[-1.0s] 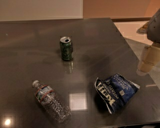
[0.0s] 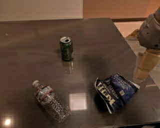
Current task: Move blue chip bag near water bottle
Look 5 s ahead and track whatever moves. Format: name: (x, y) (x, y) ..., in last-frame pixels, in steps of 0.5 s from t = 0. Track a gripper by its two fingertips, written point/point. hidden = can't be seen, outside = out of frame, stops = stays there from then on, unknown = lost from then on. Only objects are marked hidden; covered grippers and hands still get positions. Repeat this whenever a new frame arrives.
blue chip bag: (116, 92) (116, 92) (116, 92) (116, 92) (116, 93) (115, 94) (112, 89) (107, 85) (96, 85) (90, 87) (86, 90)
robot gripper: (126, 39)/(135, 82) (118, 51)/(132, 97) (112, 64)/(130, 112) (109, 72)/(128, 119) (109, 78)/(123, 115) (109, 83)/(117, 106) (107, 80)/(111, 93) (101, 77)/(104, 83) (91, 76)/(94, 82) (85, 77)/(87, 85) (82, 77)/(86, 88)

